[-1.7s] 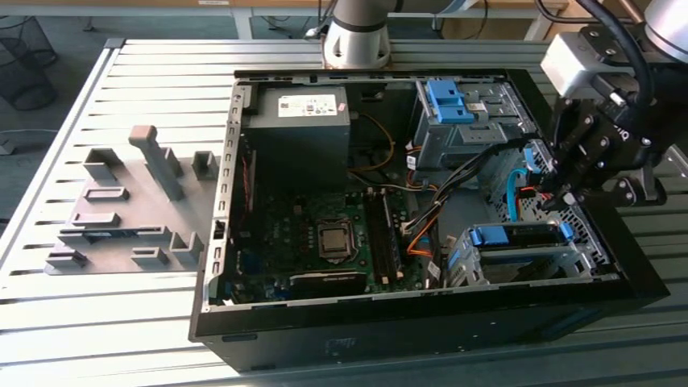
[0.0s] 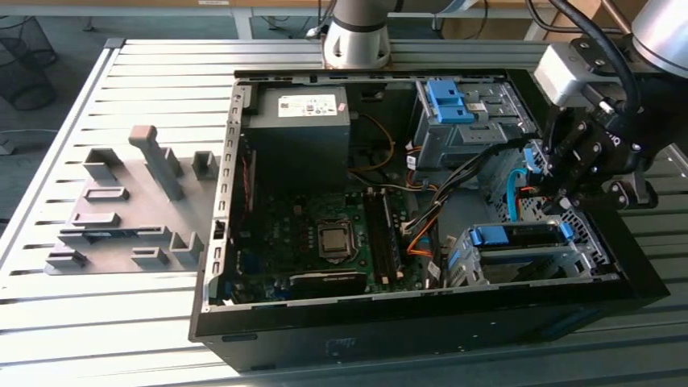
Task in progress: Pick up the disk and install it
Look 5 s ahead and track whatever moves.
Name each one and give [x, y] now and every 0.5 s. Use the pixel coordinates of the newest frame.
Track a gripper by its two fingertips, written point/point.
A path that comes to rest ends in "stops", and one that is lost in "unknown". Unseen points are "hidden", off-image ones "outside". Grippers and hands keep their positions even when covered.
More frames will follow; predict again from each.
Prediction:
gripper: [543, 195]/[551, 211] [542, 195]/[550, 211] [545, 201]/[547, 206] [542, 202]/[544, 207] [538, 207]/[540, 212] [536, 212]/[539, 217] [535, 214]/[537, 219] stops

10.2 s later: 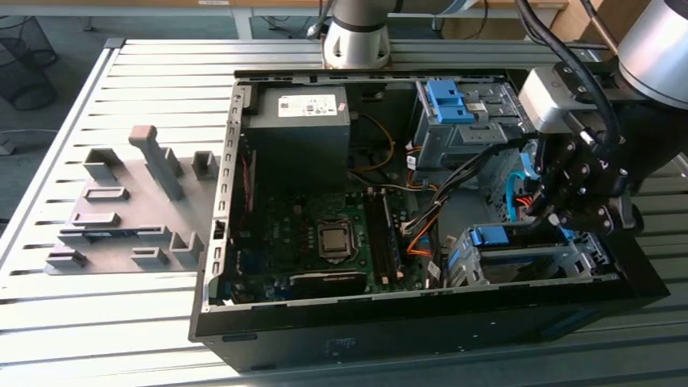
gripper: [536, 214]/[541, 225] [537, 216]/[540, 224] [538, 219]/[539, 220] [538, 219]/[539, 220] [538, 219]/[539, 220] [538, 219]/[538, 220] [534, 220]/[535, 220] [539, 214]/[540, 214] [550, 202]/[550, 202] [550, 198]/[550, 198] [543, 197]/[543, 198]

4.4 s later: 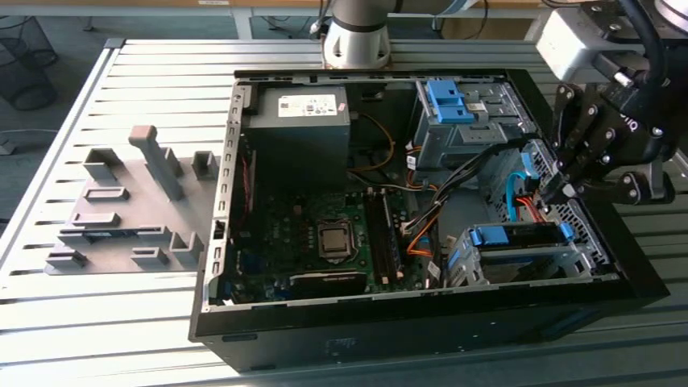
gripper: [551, 198]/[552, 198] [544, 198]/[544, 198] [541, 193]/[541, 194] [539, 185]/[539, 186] [537, 180]/[537, 180] [534, 174]/[534, 174] [530, 172]/[533, 177] [528, 175]/[533, 186] [526, 179]/[532, 189] [524, 183]/[530, 193] [525, 188]/[527, 193]

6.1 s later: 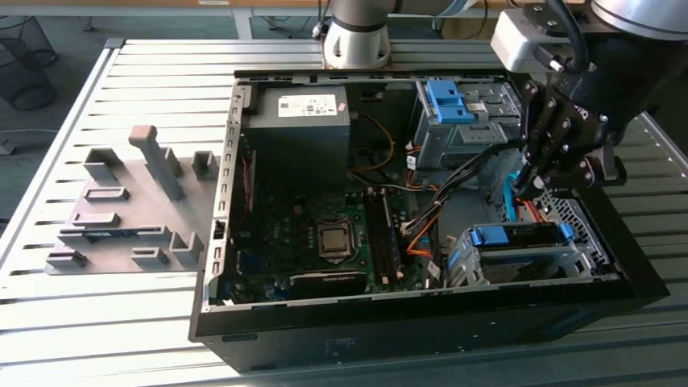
gripper: [524, 188]/[526, 193] [524, 194]/[526, 199] [522, 196]/[524, 201] [522, 197]/[524, 202] [523, 201]/[525, 206] [523, 211]/[526, 216] [525, 215]/[527, 220] stops

